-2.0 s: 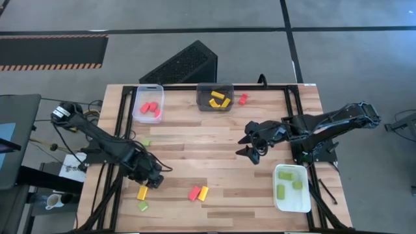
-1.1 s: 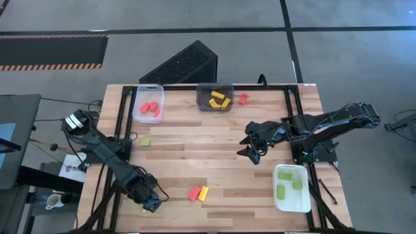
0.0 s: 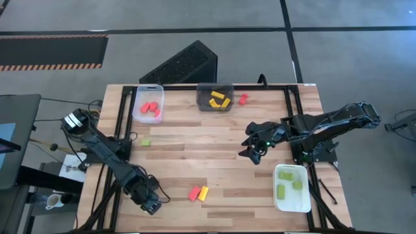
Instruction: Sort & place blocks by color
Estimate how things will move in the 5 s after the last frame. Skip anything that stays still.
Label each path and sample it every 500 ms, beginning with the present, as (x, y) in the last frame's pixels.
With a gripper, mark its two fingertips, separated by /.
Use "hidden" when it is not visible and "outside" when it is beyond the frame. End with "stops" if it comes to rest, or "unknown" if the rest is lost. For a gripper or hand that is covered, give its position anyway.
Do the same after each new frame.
green block: (144, 206) (175, 185) (200, 165) (228, 165) (257, 170) (280, 174) (278, 178) stops
robot's left gripper: (145, 206)/(148, 209) (173, 183)/(175, 186) (203, 161)/(203, 164) (229, 160)/(230, 164) (266, 170)/(266, 174) (281, 174)/(280, 179) (280, 177)/(279, 182) (280, 174)/(279, 184) (266, 167)/(265, 177) (228, 145)/(228, 156) (195, 136)/(196, 147)
robot's right gripper: (238, 155)/(241, 145) (238, 155)/(241, 145) (247, 152)/(248, 142) (262, 132)/(263, 124) (264, 133)/(266, 124) (264, 133)/(267, 125) (264, 133)/(267, 125) (264, 133)/(267, 125) (264, 133)/(267, 125) (263, 129)/(267, 120) (251, 135)/(256, 127)

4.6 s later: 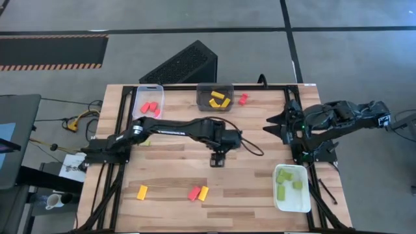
yellow block: (203, 193) (203, 193) (203, 193) (203, 193) (203, 193) (202, 193) (203, 193) (205, 194) (205, 192) (208, 165) (210, 137)
robot's left gripper: (222, 142)/(221, 153) (187, 138)/(187, 150) (165, 154)/(163, 165) (166, 170)/(164, 181) (166, 166)/(168, 176) (168, 163)/(169, 174) (168, 163)/(169, 173) (167, 163)/(168, 173) (167, 162)/(168, 173) stops
robot's right gripper: (262, 129)/(266, 121) (247, 139)/(251, 130) (218, 168)/(222, 158) (212, 202)/(205, 188) (214, 206)/(203, 197) (208, 204)/(197, 195) (206, 195)/(197, 186) (210, 198)/(202, 189) (213, 195)/(207, 187) (211, 195)/(209, 190) (218, 167)/(217, 161)

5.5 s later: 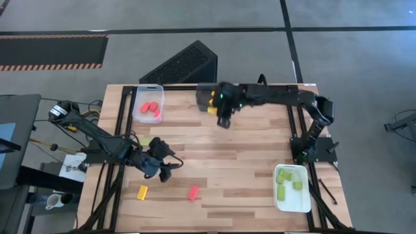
yellow block: (213, 110) (213, 101) (213, 94) (214, 96) (211, 99) stops
robot's left gripper: (175, 154)/(179, 164) (180, 150)/(184, 159) (180, 152)/(184, 161) (180, 152)/(184, 162) (178, 157)/(181, 168) (175, 174)/(178, 182) (172, 174)/(178, 182) (175, 190)/(182, 196) (188, 188)/(197, 194) (191, 191)/(199, 197) (191, 191)/(193, 194)
robot's right gripper: (216, 117)/(218, 112) (218, 101)/(220, 98) (215, 99)/(218, 94) (217, 97)/(222, 90) (224, 112)/(228, 104) (232, 155)/(233, 144) (244, 177)/(245, 164) (248, 184)/(248, 170) (252, 189)/(250, 175) stops

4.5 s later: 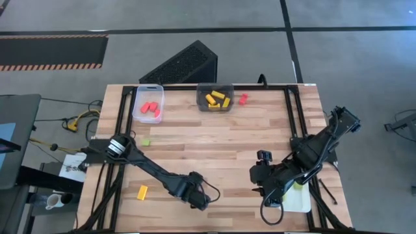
robot's left gripper: (191, 191)/(199, 197) (191, 191)/(193, 194) (176, 152)/(179, 155) (151, 115)/(154, 118) (148, 105)/(151, 107) (148, 101)/(152, 103) (148, 92)/(155, 95) (158, 99)/(166, 102) (167, 106)/(174, 110) (167, 110)/(175, 115) (167, 112)/(174, 117)
robot's right gripper: (253, 190)/(251, 176) (252, 191)/(251, 177) (243, 190)/(243, 176) (225, 172)/(228, 160) (221, 158)/(225, 148) (236, 145)/(240, 135) (242, 126)/(245, 115) (245, 117)/(248, 108) (245, 97)/(252, 93) (242, 93)/(251, 92) (241, 91)/(250, 93)

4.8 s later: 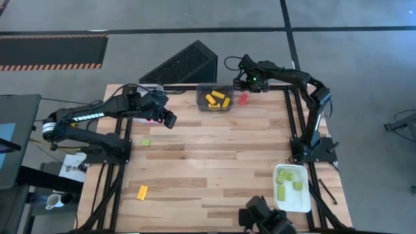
red block: (243, 99) (243, 99) (243, 99) (243, 99) (245, 100) (246, 102) (245, 106) (245, 108) (245, 108) (244, 108) (236, 107)
robot's right gripper: (241, 91)/(249, 92) (243, 91)/(251, 93) (243, 90)/(252, 92) (241, 91)/(250, 93) (243, 98)/(252, 101) (246, 101)/(250, 102) (249, 101)/(253, 101) (245, 102)/(253, 100) (243, 106)/(248, 103) (243, 110)/(247, 107) (247, 104)/(248, 103)

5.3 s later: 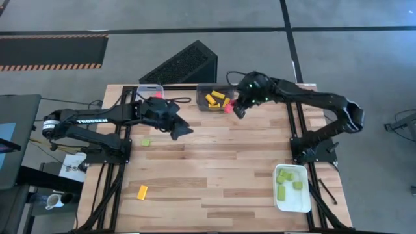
red block: (229, 106) (214, 117) (205, 127) (204, 130) (204, 130) (204, 129) (194, 116) (158, 97) stops
robot's left gripper: (189, 126)/(192, 131) (195, 122)/(198, 123) (200, 131)/(205, 131) (201, 133)/(206, 134) (203, 133)/(206, 133) (204, 132)/(205, 132) (200, 121)/(202, 121) (153, 100)/(157, 100) (143, 103)/(150, 104) (144, 106)/(154, 108) (148, 126)/(154, 134)
robot's right gripper: (232, 104)/(233, 103) (214, 115)/(214, 114) (204, 126)/(204, 125) (205, 128)/(206, 128) (206, 126)/(207, 125) (206, 126)/(207, 124) (211, 124)/(214, 116) (221, 122)/(225, 113) (216, 128)/(220, 119) stops

